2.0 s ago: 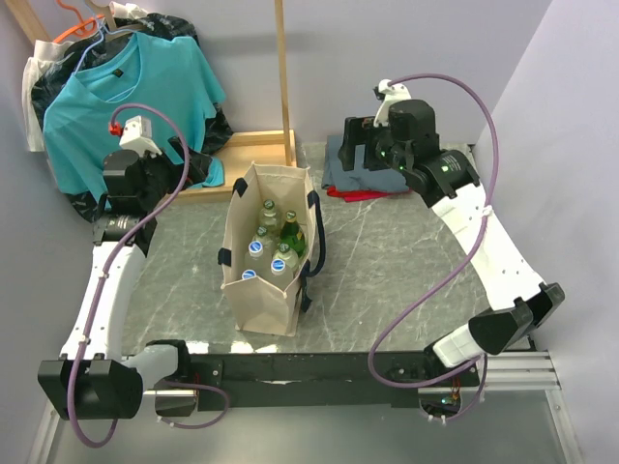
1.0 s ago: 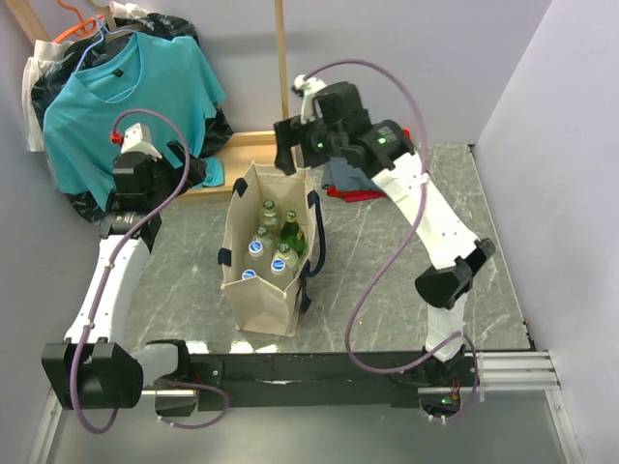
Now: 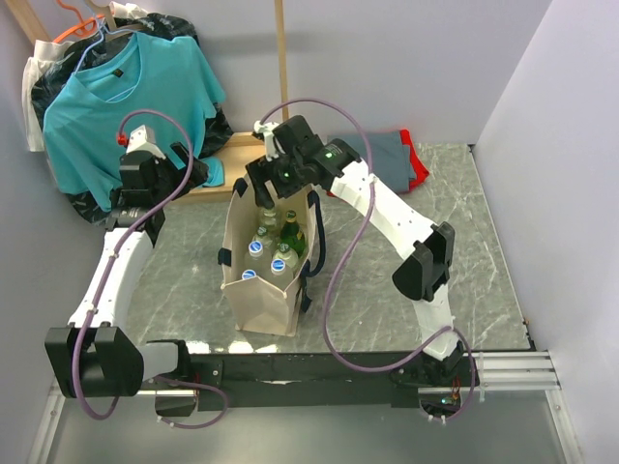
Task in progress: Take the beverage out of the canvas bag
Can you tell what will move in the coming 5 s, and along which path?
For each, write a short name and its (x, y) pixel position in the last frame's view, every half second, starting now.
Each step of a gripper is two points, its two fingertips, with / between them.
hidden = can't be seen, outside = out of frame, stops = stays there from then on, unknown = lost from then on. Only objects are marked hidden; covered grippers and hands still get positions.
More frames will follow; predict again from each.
robot's right gripper: (257, 205)/(281, 190) (257, 212)/(279, 200) (258, 212)/(278, 201) (261, 213)/(276, 204) (262, 213)/(275, 206) (261, 215)/(274, 207) (263, 209)/(271, 204) (263, 209)/(271, 204) (265, 210)/(274, 205) (268, 210)/(276, 205) (266, 205)/(275, 199)

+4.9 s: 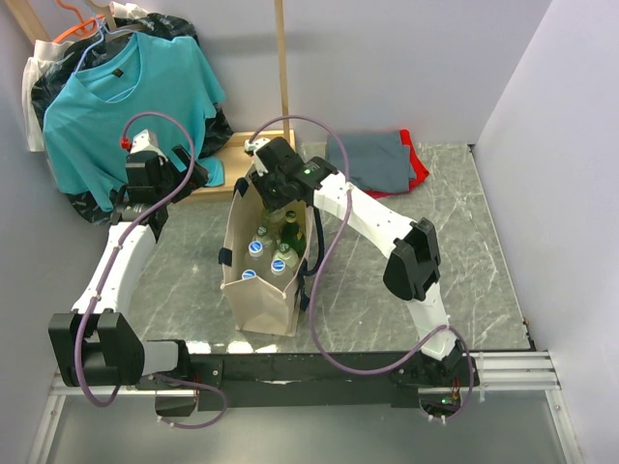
clear glass bottle: (274, 218) (274, 213) (275, 206) (275, 201) (278, 191) (281, 179) (298, 167) (326, 158) (352, 165) (353, 178) (352, 187)
robot's right gripper: (266, 206)/(275, 200) (265, 201)/(274, 195) (267, 192)/(276, 186) (268, 185)/(277, 178) (269, 173)/(279, 166) (271, 160)/(282, 153) (284, 150)/(295, 142) (324, 128)/(337, 122) (356, 145)/(368, 142) (353, 162)/(364, 160) (348, 165)/(358, 163)

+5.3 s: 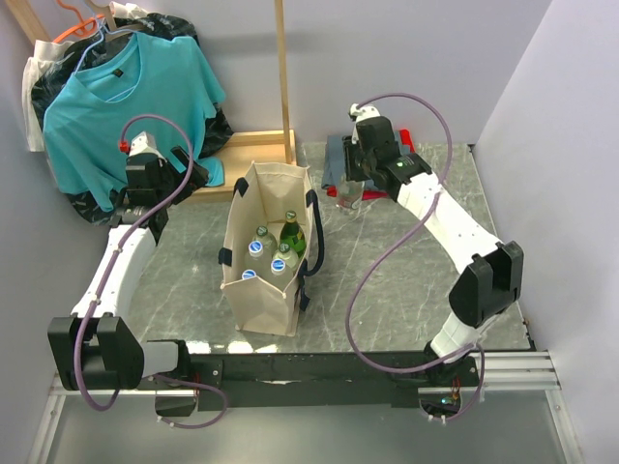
robot's right gripper: (348, 168)/(358, 166) (348, 174)/(358, 173) (346, 181)/(355, 180) (344, 181)/(354, 180) (340, 182)/(349, 180) (338, 183)/(347, 181) (338, 183)/(347, 182) (332, 176)/(352, 174) (332, 168)/(358, 166) (321, 149)/(354, 146) (317, 146)/(348, 140)

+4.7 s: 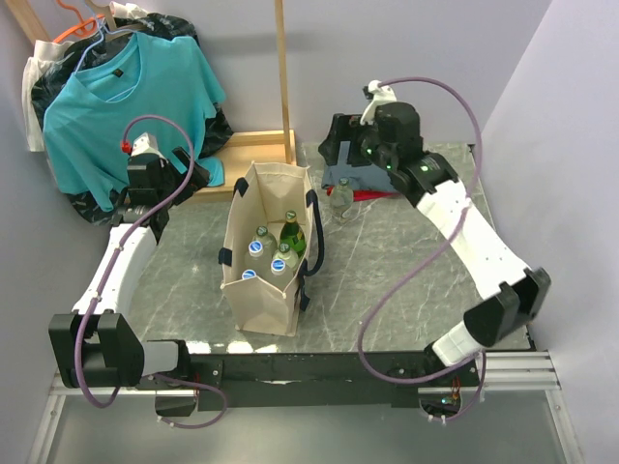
robot's right gripper: (320, 148)/(352, 146) (308, 152)/(339, 142) (270, 177)/(301, 158) (260, 194)/(290, 174) (258, 210)/(286, 192) (263, 217)/(290, 199) (270, 224)/(297, 207) (274, 227)/(301, 211) (278, 224)/(302, 210) (279, 224)/(300, 212) (282, 224)/(299, 215)

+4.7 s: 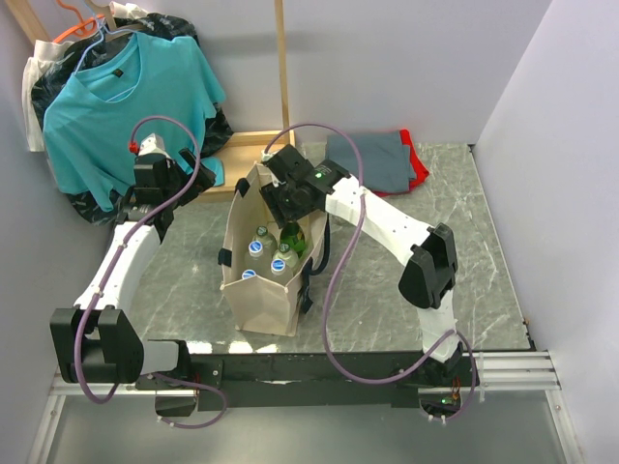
green glass bottle: (292, 236) (292, 236) (292, 236) (292, 236) (292, 236) (290, 230) (288, 225) (287, 221) (288, 218) (289, 213) (289, 200)
robot's right gripper: (280, 224)/(299, 213) (283, 224)/(299, 216) (286, 223)/(297, 217) (288, 222)/(298, 217) (287, 222)/(297, 217) (284, 215)/(294, 210) (285, 211)/(295, 206) (283, 209)/(293, 204) (285, 198)/(296, 193) (284, 193)/(294, 188) (285, 179)/(296, 173)

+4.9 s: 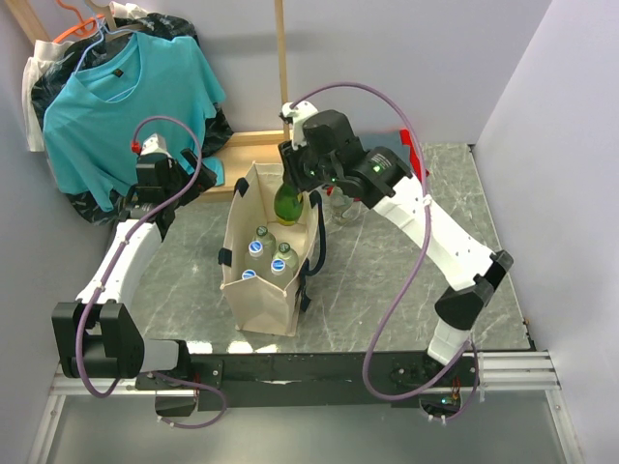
green glass bottle: (288, 200) (290, 198) (292, 195) (293, 193) (296, 188) (304, 181) (325, 172) (351, 171) (373, 180) (378, 182) (374, 186)
robot's right gripper: (285, 179)/(295, 173) (285, 178)/(295, 172) (286, 174)/(297, 168) (286, 169)/(297, 162) (287, 163)/(299, 157) (298, 151)/(310, 145) (316, 138)/(330, 133) (348, 135)/(361, 132) (377, 148)/(390, 147) (382, 154)/(394, 154) (374, 159)/(385, 160)

